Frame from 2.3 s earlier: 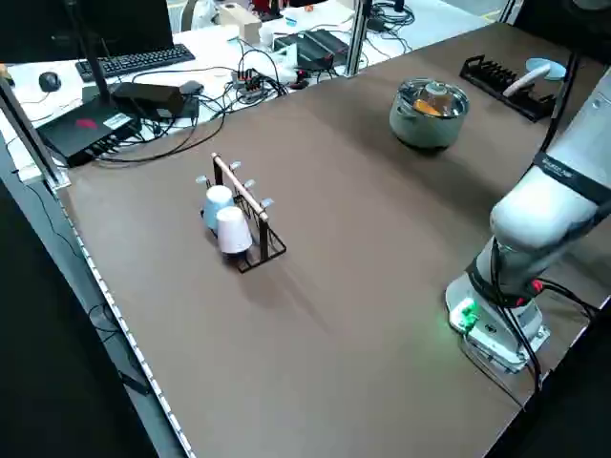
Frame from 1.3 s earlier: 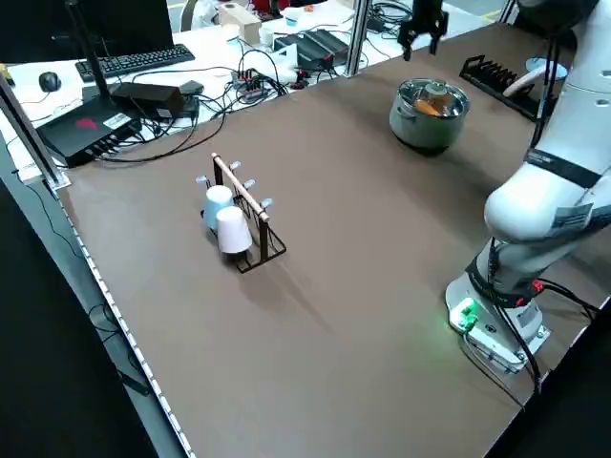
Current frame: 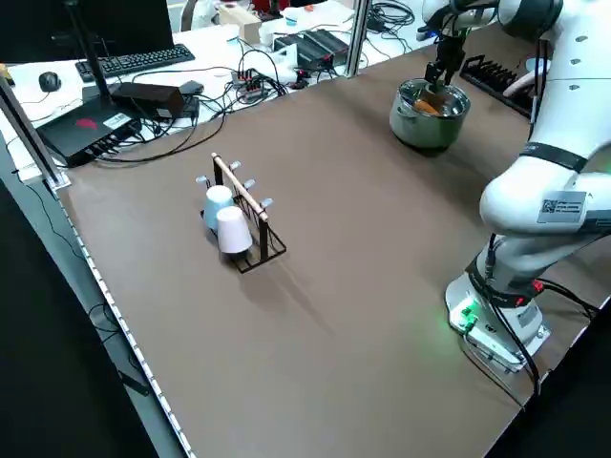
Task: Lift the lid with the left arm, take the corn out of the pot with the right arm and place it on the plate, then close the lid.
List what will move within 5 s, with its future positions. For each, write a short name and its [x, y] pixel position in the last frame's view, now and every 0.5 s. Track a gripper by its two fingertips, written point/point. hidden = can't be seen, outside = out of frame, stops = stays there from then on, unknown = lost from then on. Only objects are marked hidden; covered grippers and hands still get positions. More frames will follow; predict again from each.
glass pot lid: [433, 97] [428, 83] [423, 69] [411, 59] [376, 64] [370, 64] [369, 63] [369, 63] [369, 63] [374, 65] [389, 71]
orange-yellow corn cob: [428, 110] [428, 110] [428, 110] [428, 110] [428, 110] [428, 110] [428, 110] [428, 110] [428, 110] [432, 100] [447, 70]
left gripper: [432, 90]/[444, 87] [426, 75]/[438, 72] [421, 60]/[433, 58] [410, 49]/[422, 47] [375, 54]/[387, 52] [369, 53]/[382, 51] [368, 52]/[381, 51] [368, 52]/[381, 51] [368, 52]/[381, 51] [373, 55]/[385, 53] [388, 63]/[398, 61]
right gripper: outside outside outside outside [463, 57]/[475, 52] [444, 85]/[456, 80] [428, 109]/[440, 104] [428, 112]/[438, 106] [428, 114]/[436, 108] [432, 106]/[440, 99] [444, 76]/[453, 69]

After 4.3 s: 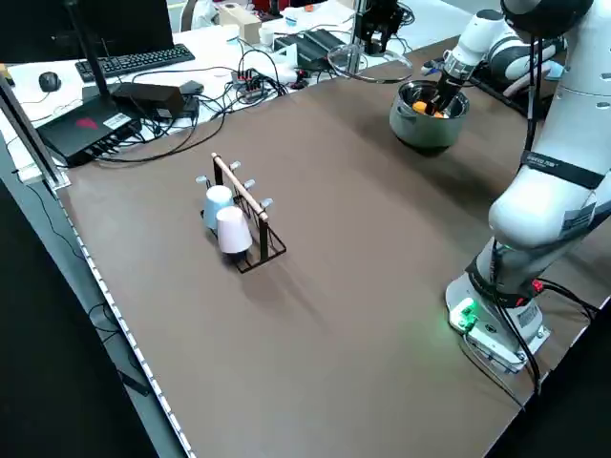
glass pot lid: [369, 63] [384, 69] [398, 76] [417, 84] [429, 89] [431, 91] [433, 94] stops
orange-yellow corn cob: [428, 111] [442, 80] [456, 49] hidden hidden hidden hidden hidden hidden [543, 65] [543, 65]
left gripper: [368, 52]/[381, 51] [383, 60]/[394, 58] [398, 68]/[407, 66] [417, 77]/[426, 74] [429, 83]/[437, 79] [431, 85]/[439, 81] [433, 87]/[441, 83] [432, 84]/[442, 79] [429, 79]/[443, 73] [426, 74]/[443, 66] [404, 37]/[429, 32]
right gripper: [428, 115]/[435, 109] [440, 86]/[449, 79] [452, 57]/[462, 49] outside outside outside [539, 59]/[548, 52] [539, 61]/[549, 54] [538, 64]/[551, 56] [537, 67]/[553, 58] [537, 55]/[557, 46]

